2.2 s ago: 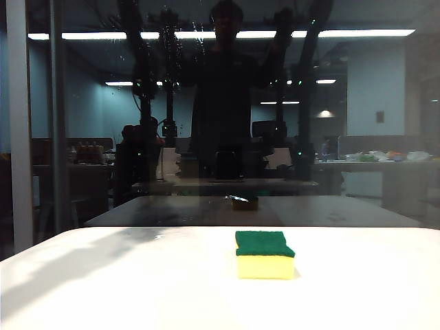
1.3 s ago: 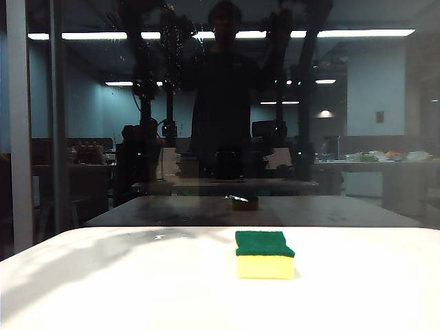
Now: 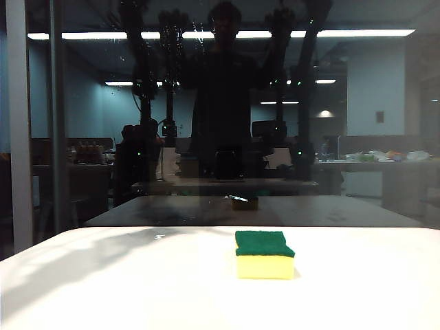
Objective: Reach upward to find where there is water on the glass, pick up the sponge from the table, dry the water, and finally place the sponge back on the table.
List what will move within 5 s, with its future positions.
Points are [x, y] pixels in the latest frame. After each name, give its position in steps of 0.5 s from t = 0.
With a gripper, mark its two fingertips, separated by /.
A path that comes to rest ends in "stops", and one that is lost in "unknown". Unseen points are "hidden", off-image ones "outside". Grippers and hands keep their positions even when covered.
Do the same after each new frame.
robot's left gripper: outside outside outside outside outside [138, 8]/outside [177, 116]/[214, 84] [190, 180]/[230, 142] [226, 224]/[269, 185] [234, 259]/[280, 223] [249, 265]/[296, 231]

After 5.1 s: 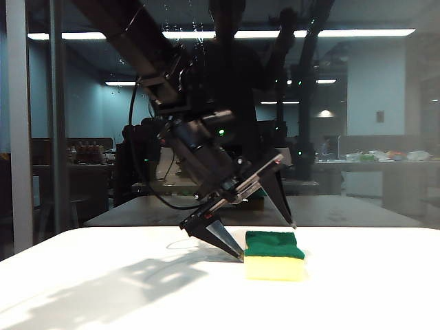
yellow and green sponge: [274, 256] [269, 256] [268, 255] [267, 153] [264, 8] hidden hidden hidden hidden hidden hidden
robot's left gripper: [249, 266]/[298, 234] [250, 267]/[263, 263] [259, 264]/[261, 263] [261, 168]/[263, 167] outside outside outside outside outside outside outside

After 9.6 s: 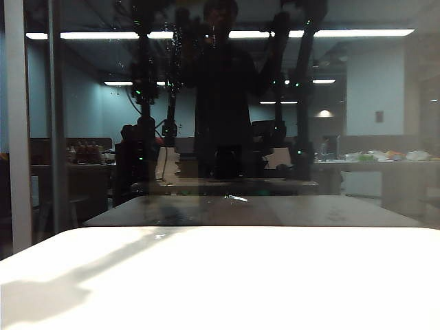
yellow and green sponge: hidden [156, 1] hidden hidden [210, 8] hidden hidden hidden hidden [127, 11] [148, 84]
robot's left gripper: outside outside outside outside outside outside outside outside outside outside [146, 80]/[147, 78]

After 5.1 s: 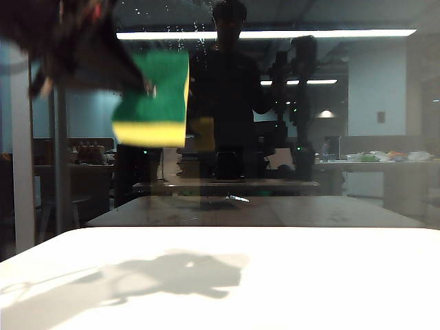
yellow and green sponge: [153, 99] [170, 179] [181, 239] [186, 264] [190, 276] stops
robot's left gripper: [147, 96]/[149, 95] [166, 180]/[168, 178] [183, 237]/[185, 235] [168, 276]/[193, 250] [171, 260]/[207, 222] [168, 219]/[207, 182] [127, 142]/[161, 114] [34, 98]/[74, 76] outside outside outside

